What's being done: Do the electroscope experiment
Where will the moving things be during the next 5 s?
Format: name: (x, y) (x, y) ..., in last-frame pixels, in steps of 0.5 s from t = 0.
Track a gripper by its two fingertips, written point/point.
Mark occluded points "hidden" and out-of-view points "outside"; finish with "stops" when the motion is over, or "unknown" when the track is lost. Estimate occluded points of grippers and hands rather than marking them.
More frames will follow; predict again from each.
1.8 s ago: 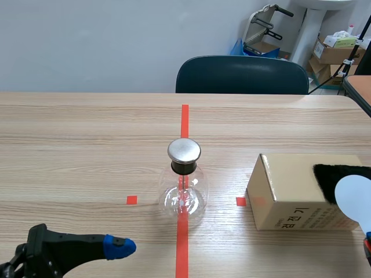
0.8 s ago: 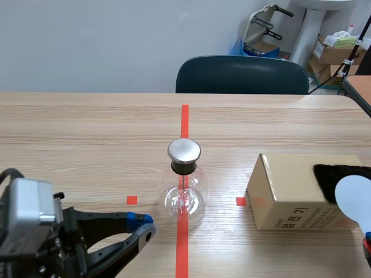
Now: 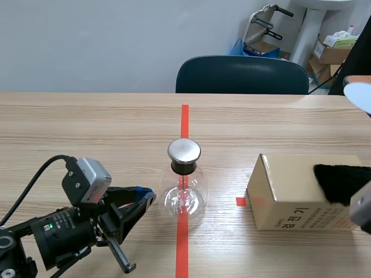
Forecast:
white round paddle: (366, 100) (337, 52) (275, 93) (254, 129) (246, 131) stops
robot's left gripper: (153, 195)/(153, 195) (150, 194)/(150, 194) (155, 202)/(155, 202) stops
robot's right gripper: outside (346, 80)/(347, 79) (275, 127)/(276, 126) (260, 161)/(261, 160) (249, 160)/(249, 160) stops

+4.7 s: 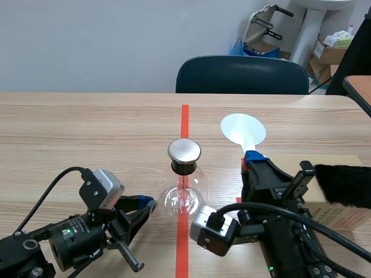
white round paddle: (244, 131) (244, 131) (244, 131) (234, 133) (206, 141) (190, 147) (187, 148) (234, 140) (262, 137) (236, 138) (209, 138)
robot's right gripper: (248, 161)/(248, 160) (248, 161)/(248, 160) (248, 161)/(248, 160) (247, 161)/(248, 160) (215, 172)/(216, 171) (196, 180)/(196, 180) (201, 178)/(201, 177) (240, 165)/(241, 164) (271, 163)/(271, 163) (255, 164)/(255, 163) (218, 168)/(219, 168)

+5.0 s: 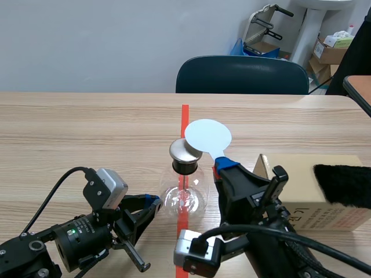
white round paddle: (209, 138) (195, 142) (192, 143) (231, 136) (276, 135) (277, 135) (277, 135) (277, 135) (277, 135) (277, 135) (241, 136)
robot's right gripper: (218, 168)/(219, 168) (205, 174)/(205, 173) (205, 174)/(205, 173) (234, 164)/(234, 163) (275, 161)/(276, 160) (276, 161)/(277, 160) (276, 161)/(277, 160) (276, 161)/(277, 160) (276, 161)/(277, 160) (276, 161)/(277, 160) (252, 161)/(253, 161)

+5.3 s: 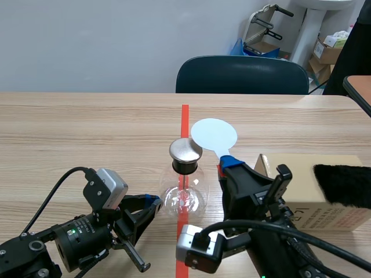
white round paddle: (215, 137) (193, 143) (188, 144) (188, 144) (188, 144) (188, 144) (188, 144) (188, 144) (188, 144) (188, 144) (227, 139)
robot's right gripper: (225, 166)/(226, 165) (202, 175)/(202, 174) (202, 175)/(202, 174) (202, 175)/(202, 174) (202, 175)/(202, 174) (202, 175)/(202, 174) (202, 175)/(202, 174) (202, 175)/(202, 174) (202, 175)/(202, 174) (202, 175)/(202, 174) (225, 166)/(225, 166)

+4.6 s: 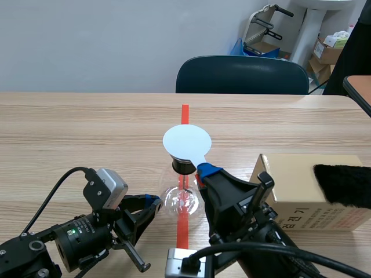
white round paddle: (188, 144) (237, 138) (269, 134) (254, 134) (217, 138) (188, 144) (197, 141) (249, 135) (251, 133) (238, 134) (201, 140)
robot's right gripper: (202, 175)/(202, 174) (237, 164)/(237, 163) (277, 161)/(277, 161) (259, 161)/(260, 160) (217, 169)/(217, 168) (201, 175)/(201, 175) (204, 174)/(204, 173) (254, 161)/(254, 161) (277, 161)/(277, 161) (244, 162)/(244, 162) (206, 173)/(206, 172)

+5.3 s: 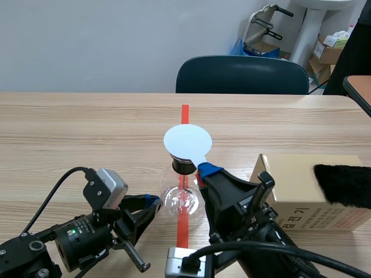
white round paddle: (189, 144) (190, 144) (224, 136) (251, 134) (261, 134) (270, 134) (270, 134) (271, 132) (290, 146) (306, 168) (299, 180)
robot's left gripper: (160, 201)/(160, 201) (160, 201)/(160, 201) (160, 201)/(160, 201) (160, 201)/(160, 201) (160, 201)/(160, 201) (160, 201)/(160, 201) (160, 201)/(160, 201) (160, 201)/(160, 201) (161, 200)/(161, 200) (158, 199)/(162, 203) (139, 212)/(144, 221)
robot's right gripper: (202, 175)/(203, 174) (203, 175)/(203, 174) (231, 165)/(231, 164) (267, 161)/(267, 160) (270, 161)/(271, 160) (270, 161)/(270, 160) (270, 161)/(270, 160) (270, 161)/(271, 160) (288, 166)/(288, 166) (307, 195)/(308, 194) (302, 209)/(302, 208)

